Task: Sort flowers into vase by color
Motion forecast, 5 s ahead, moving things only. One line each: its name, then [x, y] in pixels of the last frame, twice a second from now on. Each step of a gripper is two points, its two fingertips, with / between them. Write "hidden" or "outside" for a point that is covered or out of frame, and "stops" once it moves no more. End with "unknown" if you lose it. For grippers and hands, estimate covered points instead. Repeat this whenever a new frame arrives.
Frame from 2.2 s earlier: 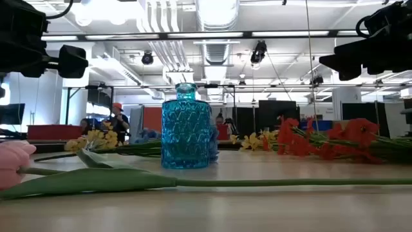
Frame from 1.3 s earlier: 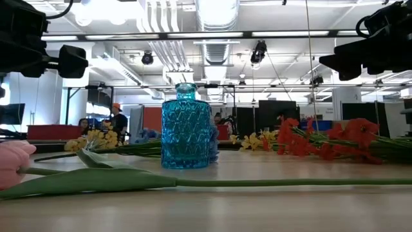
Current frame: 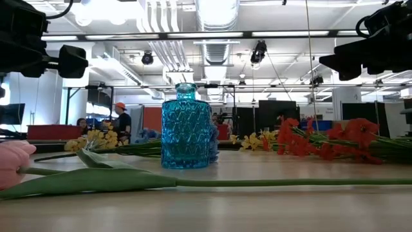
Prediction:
robot's left gripper: [84, 64]/[41, 59] outside outside outside [119, 65]/[109, 33] [111, 89]/[111, 53] [92, 81]/[94, 38] [133, 56]/[125, 22] [142, 41]/[131, 9] [144, 34]/outside [147, 50]/[137, 18]
robot's right gripper: [333, 55]/[319, 65] [331, 22]/[320, 47] [319, 59]/[320, 79] [345, 87]/[357, 102] outside outside outside outside outside outside outside

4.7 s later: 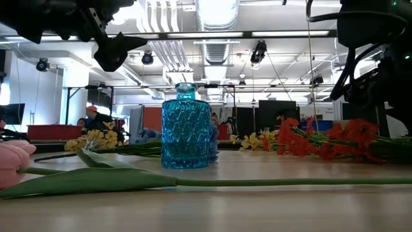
red flower bunch: [368, 143] [367, 131] [366, 120] [335, 55] [279, 29] [227, 19] [212, 25] [205, 29] [202, 35] [198, 43] [196, 46]
robot's left gripper: [145, 41]/[132, 7] [148, 55]/[139, 24] [151, 53]/[141, 21] [151, 54]/[141, 22] [151, 54]/[142, 22] [150, 55]/[142, 22] [149, 41]/[140, 5] [138, 25]/outside stops
robot's right gripper: outside outside outside [344, 60]/[345, 62] outside outside [212, 11]/[213, 12] [206, 20]/[207, 21] [201, 33]/[201, 34] [195, 48]/[196, 49] [194, 48]/[198, 51]

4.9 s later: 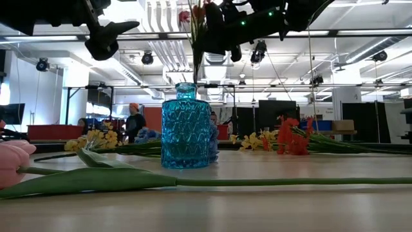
red flower bunch: [197, 45] [194, 50] [186, 52] [185, 53] stops
yellow flower bunch: [94, 141] [94, 141] [94, 141] [94, 141] [94, 141] [94, 141] [94, 141] [94, 141] [102, 141] [106, 123] [112, 96]
robot's left gripper: [137, 22]/outside [137, 22]/outside [130, 66]/[131, 36] [96, 117]/[113, 104] [96, 127]/[116, 120] [85, 132]/[107, 134] [79, 144]/[100, 149] [84, 147]/[101, 151] [90, 149]/[93, 149] [90, 145]/[90, 145] [103, 104]/[103, 104]
robot's right gripper: [195, 48]/[197, 50] [196, 52]/[203, 60] [210, 51]/[220, 62] [223, 46]/[232, 59] [222, 37]/[230, 51] [224, 34]/[229, 51] [233, 26]/[237, 44] [237, 20]/[240, 39] stops

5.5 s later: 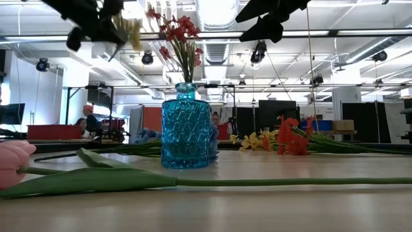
yellow flower bunch: [124, 32] hidden hidden hidden hidden [197, 18] [196, 24] [192, 32] [191, 40] [198, 46] [209, 52]
robot's left gripper: [123, 40]/[123, 40] outside outside outside outside [199, 1]/[199, 1] [200, 7]/[200, 6] [196, 19]/[196, 16] [192, 30]/[192, 21] [179, 56]/[176, 40] [150, 95]/[144, 81]
robot's right gripper: [237, 20]/[240, 39] [237, 20]/[240, 39] [237, 20]/[240, 39] [239, 20]/[242, 40] [240, 14]/[242, 35] stops

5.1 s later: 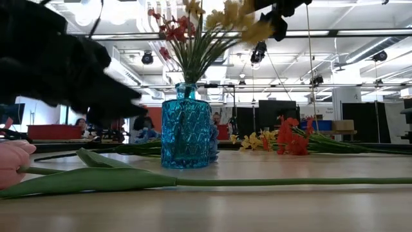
yellow flower bunch: [211, 53] [193, 52] [207, 53] stops
blue flower bunch: [153, 148] [153, 148] [153, 148] [154, 147] [153, 140] [150, 106] [135, 49] [130, 13] [159, 9] [176, 9] [177, 9]
robot's left gripper: [147, 112]/[141, 100] [139, 128]/[135, 121] [141, 132]/[136, 138] [139, 148]/[136, 154] [136, 149]/[136, 149] [131, 112]/[131, 113] [138, 43]/[139, 43] outside outside outside outside
robot's right gripper: [240, 13]/[242, 36] [241, 14]/[244, 37] [241, 14]/[244, 37] [241, 15]/[244, 38] [241, 15]/[244, 38] [241, 15]/[244, 38] [241, 15]/[244, 37] outside outside outside outside

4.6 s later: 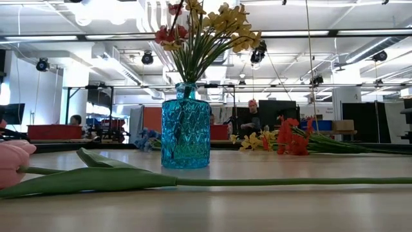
blue flower bunch: [179, 9] [176, 9] [192, 13] [200, 18] [202, 27] [202, 35] [201, 43] [198, 50] [197, 56] [197, 64] [199, 68]
robot's left gripper: outside outside outside [147, 1]/outside [127, 38]/[129, 21] [109, 62]/[115, 50] [109, 64]/[115, 52] [109, 65]/[116, 55] [110, 69]/[118, 60] [109, 71]/[116, 62] [84, 87]/[93, 79]
robot's right gripper: outside outside outside outside [218, 11]/[218, 11] [206, 25]/[206, 26] [200, 37]/[201, 37] [197, 46]/[198, 47] [197, 50]/[198, 53] [199, 51]/[203, 59] [211, 42]/[216, 55]

